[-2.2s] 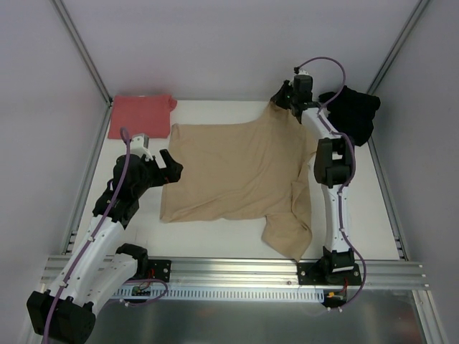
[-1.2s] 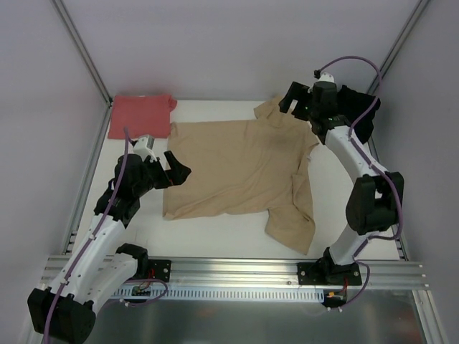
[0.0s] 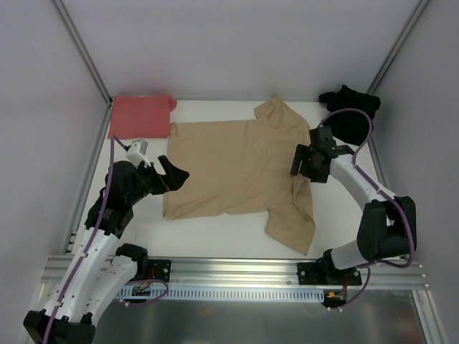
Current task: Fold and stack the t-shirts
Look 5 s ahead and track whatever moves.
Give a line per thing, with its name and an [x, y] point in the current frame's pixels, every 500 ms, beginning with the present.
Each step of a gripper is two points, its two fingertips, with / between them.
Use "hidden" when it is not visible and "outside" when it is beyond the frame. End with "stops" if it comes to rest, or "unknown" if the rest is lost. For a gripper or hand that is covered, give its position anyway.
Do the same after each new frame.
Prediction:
tan t-shirt: [247, 171] [247, 171] [247, 171] [252, 172] [252, 172] [252, 172] [252, 172] [252, 175] [252, 191] [252, 197] [252, 197]
robot's left gripper: [167, 176]/[188, 172] [167, 177]/[187, 174] [167, 179]/[188, 175] [166, 180]/[187, 177] [170, 183]/[190, 180] [183, 178]/[204, 173] [188, 172]/[211, 170] [187, 174]/[209, 173] [181, 193]/[203, 189] [176, 186]/[200, 182] [178, 178]/[199, 177]
robot's right gripper: [293, 174]/[311, 180] [295, 184]/[302, 186] [307, 183]/[307, 183] [333, 178]/[336, 179] [320, 174]/[346, 180] [276, 160]/[299, 162] [278, 160]/[299, 163] [279, 167]/[300, 171] [281, 188]/[303, 195] [289, 166]/[312, 172] [287, 119]/[307, 126]

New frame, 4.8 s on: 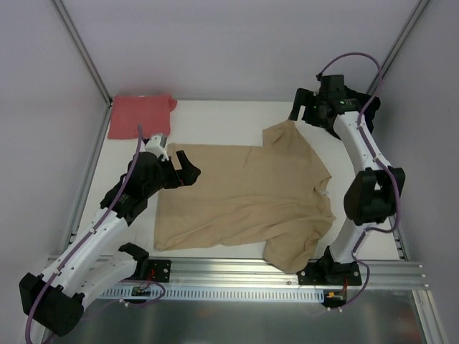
robot's left gripper: [177, 173]/[199, 170] [178, 180]/[200, 180] [179, 182]/[201, 182] [180, 182]/[202, 182] [180, 183]/[202, 182] [180, 183]/[202, 183] [179, 184]/[201, 184] [179, 184]/[201, 184] [180, 186]/[201, 186] [172, 175]/[195, 173] [166, 137]/[188, 135]
robot's right gripper: [291, 118]/[313, 124] [285, 117]/[302, 125] [291, 112]/[304, 120] [290, 121]/[302, 129] [290, 123]/[296, 128] [294, 128]/[294, 128] [313, 124]/[313, 124] [309, 121]/[321, 126] [304, 123]/[311, 128] [305, 127]/[305, 127] [303, 129]/[303, 129]

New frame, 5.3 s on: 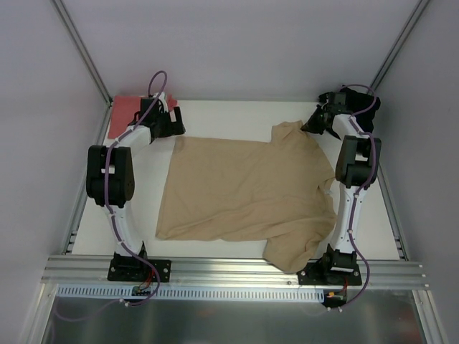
tan t-shirt: [255, 193] [255, 193] [255, 193] [255, 193] [255, 191] [253, 178] [252, 172] stops
robot's left gripper: [165, 133]/[185, 130] [173, 140]/[190, 134] [174, 139]/[190, 133] [183, 141]/[184, 141] [181, 137]/[182, 137] [178, 122]/[179, 122] [179, 113]/[180, 113] [173, 125]/[190, 119] [177, 137]/[195, 130] stops
robot's right gripper: [303, 129]/[303, 129] [304, 128]/[304, 128] [303, 129]/[303, 129] [304, 129]/[304, 129] [305, 127]/[305, 127] [312, 102]/[312, 102] [314, 102]/[314, 102] [305, 108]/[320, 118] [304, 111]/[315, 119] [305, 109]/[312, 116] [309, 111]/[309, 111]

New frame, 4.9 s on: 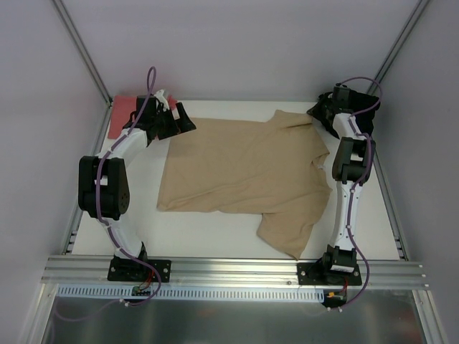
robot's left gripper: [178, 132]/[196, 127] [178, 135]/[196, 129] [178, 136]/[196, 130] [176, 129]/[194, 123] [171, 122]/[189, 116] [171, 116]/[188, 109] [174, 123]/[189, 114] [184, 122]/[185, 121] [183, 122]/[184, 121] [180, 121]/[181, 120] [179, 127]/[179, 127]
robot's right gripper: [309, 112]/[309, 112] [310, 113]/[310, 113] [310, 103]/[310, 103] [304, 118]/[304, 118] [303, 118]/[303, 118] [303, 118]/[303, 118] [303, 118]/[303, 118] [302, 118]/[302, 118] [302, 117]/[302, 117] [304, 123]/[304, 123] [308, 137]/[308, 137]

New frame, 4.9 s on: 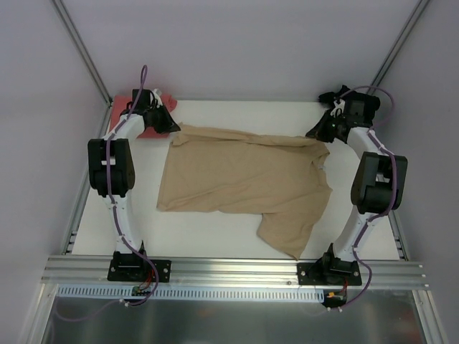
robot's left gripper: [179, 128]/[179, 128] [177, 131]/[177, 131] [177, 142]/[177, 142] [174, 144]/[174, 144] [161, 162]/[180, 153] [164, 146]/[181, 137] [172, 146]/[183, 140] [177, 147]/[179, 146] [176, 150]/[176, 150] [171, 162]/[172, 162] [161, 173]/[161, 173]
robot's right gripper: [308, 134]/[308, 134] [309, 148]/[309, 148] [303, 149]/[319, 160] stops

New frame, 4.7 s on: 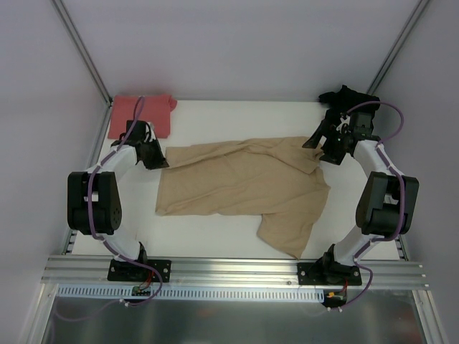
robot's left gripper: [167, 165]/[168, 165] [158, 174]/[159, 173] [152, 165]/[172, 154] [179, 178]/[198, 174] [179, 181]/[198, 178] [178, 183]/[197, 179] [178, 184]/[197, 181] stops
robot's right gripper: [304, 146]/[320, 157] [304, 146]/[320, 158] [300, 141]/[314, 153] [278, 133]/[291, 143] [271, 138]/[283, 147] [273, 137]/[281, 143] [274, 141]/[282, 146] [274, 143]/[281, 147] [276, 146]/[279, 148] [278, 149]/[278, 149] [276, 151]/[276, 151]

